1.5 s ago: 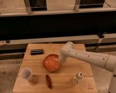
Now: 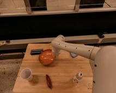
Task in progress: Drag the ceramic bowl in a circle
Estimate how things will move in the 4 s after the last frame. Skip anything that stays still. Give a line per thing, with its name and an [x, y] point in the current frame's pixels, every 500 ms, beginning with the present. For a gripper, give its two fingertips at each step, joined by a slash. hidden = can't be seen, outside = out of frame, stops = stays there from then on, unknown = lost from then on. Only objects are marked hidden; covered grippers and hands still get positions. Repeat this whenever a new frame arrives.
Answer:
orange ceramic bowl: [47, 57] [49, 55] [52, 53] [57, 52] [60, 53] [59, 55] [58, 58] [56, 60] [54, 61]
robot's right gripper: [55, 61]/[54, 61] [56, 59]/[56, 59] [60, 58]/[59, 58] [65, 58]/[64, 57] [68, 59]/[67, 59] [67, 62]/[67, 62] [67, 64]/[66, 64] [64, 66]/[64, 66] [62, 67]/[61, 67]

